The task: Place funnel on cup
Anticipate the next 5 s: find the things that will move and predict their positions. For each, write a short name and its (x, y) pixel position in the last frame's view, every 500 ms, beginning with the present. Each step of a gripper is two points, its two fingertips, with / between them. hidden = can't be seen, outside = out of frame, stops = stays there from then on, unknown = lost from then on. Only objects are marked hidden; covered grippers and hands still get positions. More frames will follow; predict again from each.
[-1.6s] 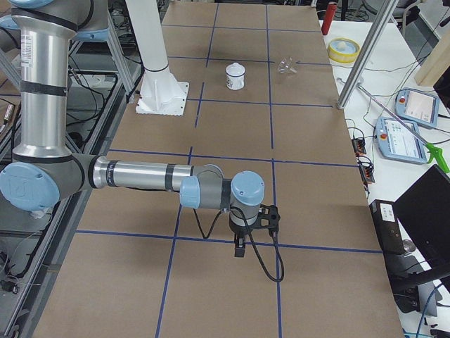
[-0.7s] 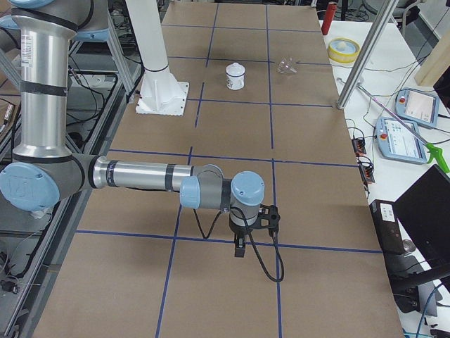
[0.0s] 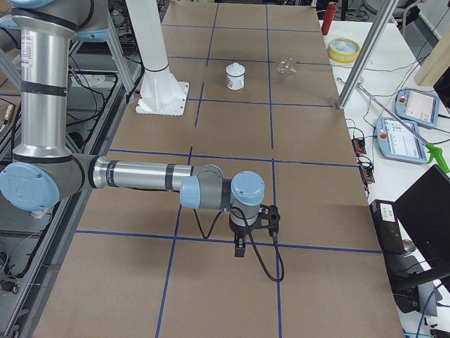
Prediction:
white round lid: (236, 68) (236, 68) (236, 68) (236, 68) (236, 68) (236, 68) (237, 61) (239, 52) (240, 44) (241, 50) (241, 59)
robot's left gripper: outside (277, 5)/(274, 9) (260, 35)/(260, 39) (243, 56)/(245, 62) (236, 62)/(238, 70) (235, 63)/(237, 71) (234, 65)/(235, 70) (234, 63)/(234, 66) (239, 37)/(239, 40) (239, 36)/(238, 39) (241, 56)/(240, 59)

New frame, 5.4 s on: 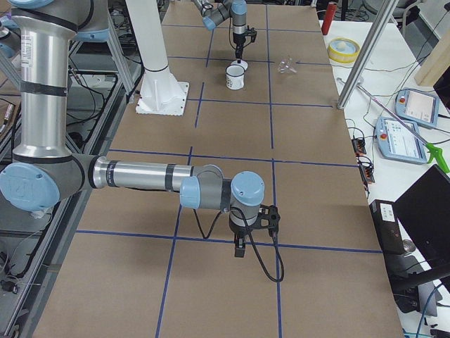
robot's left gripper: (239, 63)/(238, 65) (238, 64)/(237, 67) (240, 58)/(239, 65) (252, 50)/(259, 52) (267, 57)/(278, 53) (277, 65)/(288, 58) (282, 63)/(293, 56) (287, 62)/(295, 56) (289, 63)/(296, 59) (293, 61)/(293, 61) (292, 58)/(292, 58)

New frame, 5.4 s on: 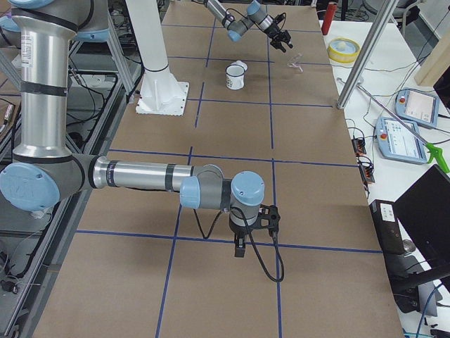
clear funnel: (295, 62) (295, 62) (295, 62) (296, 60) (297, 57) (295, 54) (285, 48) (262, 48) (239, 49) (236, 54) (234, 61)
robot's left gripper: (284, 54)/(289, 50) (286, 54)/(292, 50) (291, 59)/(298, 55) (294, 61)/(300, 58) (298, 59)/(298, 59) (301, 51)/(301, 51) (291, 45)/(292, 45) (268, 47)/(268, 47) (247, 55)/(247, 56) (242, 66)/(242, 67) (240, 73)/(240, 74)

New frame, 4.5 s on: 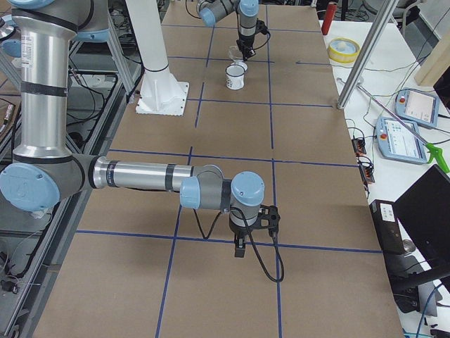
clear funnel: (236, 54) (234, 61) (234, 67) stops
robot's left gripper: (242, 66)/(242, 67) (240, 73)/(240, 74) (240, 74)/(241, 75) (241, 73)/(243, 76) (239, 64)/(246, 74) (249, 36)/(252, 45) (262, 3)/(260, 11) outside outside outside outside

